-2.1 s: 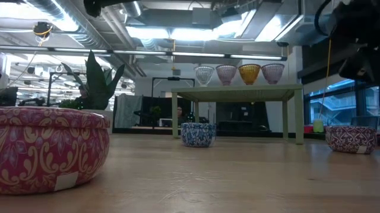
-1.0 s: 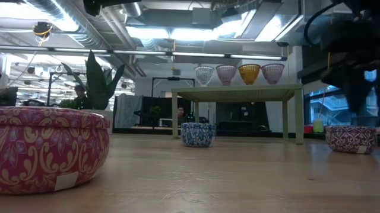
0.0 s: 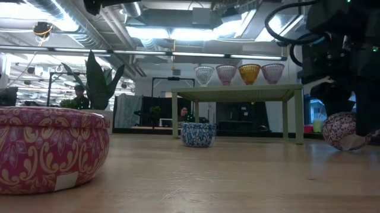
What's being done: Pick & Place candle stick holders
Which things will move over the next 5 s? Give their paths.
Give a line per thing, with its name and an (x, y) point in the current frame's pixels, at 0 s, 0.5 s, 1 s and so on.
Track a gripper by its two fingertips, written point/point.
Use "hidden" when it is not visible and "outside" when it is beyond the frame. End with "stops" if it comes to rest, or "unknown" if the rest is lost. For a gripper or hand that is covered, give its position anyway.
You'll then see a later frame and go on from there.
purple patterned candle tin: (347, 131) (349, 131) (343, 131) (339, 131) (336, 130) (322, 107) (295, 65) (283, 58) (281, 71) (280, 73) (280, 76)
robot's right gripper: (367, 135)/(339, 134) (370, 134)/(341, 135) (361, 131)/(338, 133) (355, 129)/(335, 131) (348, 121)/(331, 124) (334, 103)/(318, 109) (299, 50)/(291, 53) (284, 50)/(282, 45) (281, 78)/(279, 69) (283, 86)/(281, 76) (283, 87)/(280, 76)

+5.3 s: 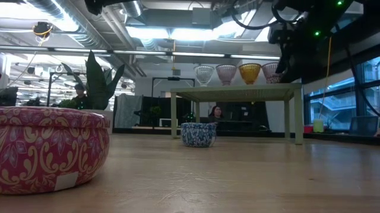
robot's left gripper: outside outside (149, 1)/outside (178, 17)/(178, 8) (197, 69)/(199, 56) (198, 117)/(202, 112) (200, 120)/(206, 117) (197, 125)/(203, 121) (199, 126)/(203, 119) (198, 127)/(201, 122) (204, 120)/(205, 117)
robot's right gripper: (283, 86)/(280, 74) (276, 67)/(273, 58) (311, 33)/(295, 40) (355, 68)/(325, 78) (362, 53)/(328, 67) (364, 42)/(328, 61) (371, 55)/(333, 76) (371, 52)/(333, 73) (371, 50)/(332, 72) stops

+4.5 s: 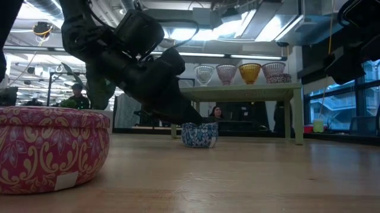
dark blue patterned candle tin: (199, 135) (199, 135) (199, 135) (201, 133) (205, 128) (217, 113) (255, 54) (252, 61) (250, 69) (248, 76) (246, 79)
robot's left gripper: (198, 127)/(201, 122) (204, 120)/(205, 117) (200, 125)/(201, 123) (199, 126)/(199, 127) (199, 127)/(199, 126) (216, 106)/(220, 101) (247, 50)/(260, 45) (237, 58)/(251, 52) (238, 67)/(253, 63) (241, 74)/(255, 69) (240, 77)/(254, 74)
robot's right gripper: (370, 49)/(332, 70) (370, 47)/(332, 69) (370, 47)/(332, 69) (370, 47)/(332, 69) (370, 47)/(332, 69) (370, 47)/(332, 69) (370, 47)/(332, 70) (370, 48)/(331, 69) (369, 42)/(329, 63) stops

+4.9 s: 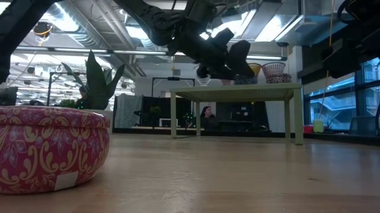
pink patterned candle tin: (47, 150) (47, 150) (47, 150) (47, 150) (47, 150) (49, 146) (56, 130) (62, 118) (87, 118) (160, 124) (217, 130)
robot's left gripper: (239, 78)/(253, 74) (240, 76)/(254, 74) (249, 58)/(265, 55) (227, 18)/(239, 7) (173, 19)/outside (131, 48)/outside (98, 118)/(15, 134) (109, 103)/(47, 103) (119, 105)/(72, 103) (174, 104)/(171, 116) (213, 65)/(227, 79)
robot's right gripper: (370, 42)/(329, 62) (370, 42)/(329, 63) (371, 43)/(330, 64) (370, 44)/(329, 64) (367, 38)/(328, 62) (364, 33)/(326, 58) (361, 1)/(321, 34) outside/(319, 26) stops

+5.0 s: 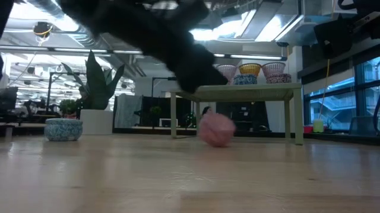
pink patterned candle tin: (217, 130) (217, 130) (218, 130) (218, 130) (220, 130) (222, 129) (223, 114) (224, 68) (222, 73) stops
robot's left gripper: (212, 67)/(225, 81) (222, 88)/(237, 90) (217, 114)/(234, 113) (216, 131)/(234, 133) (217, 130)/(234, 131) (221, 127)/(233, 128) (228, 106)/(240, 103) (222, 61)/(233, 55) (217, 72)/(227, 66) (217, 70)/(227, 63) (217, 77)/(227, 71)

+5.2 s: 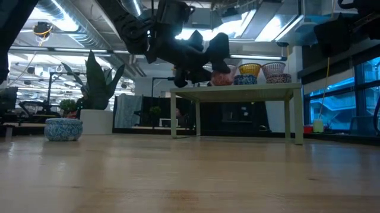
robot's left gripper: (219, 78)/(230, 71) (217, 79)/(229, 72) (218, 80)/(230, 73) (217, 80)/(229, 73) (216, 78)/(229, 72) (216, 70)/(229, 65) (190, 49)/(196, 40) (91, 79)/(96, 76) (53, 110)/(69, 114) (59, 117)/(77, 118) (62, 116)/(76, 118)

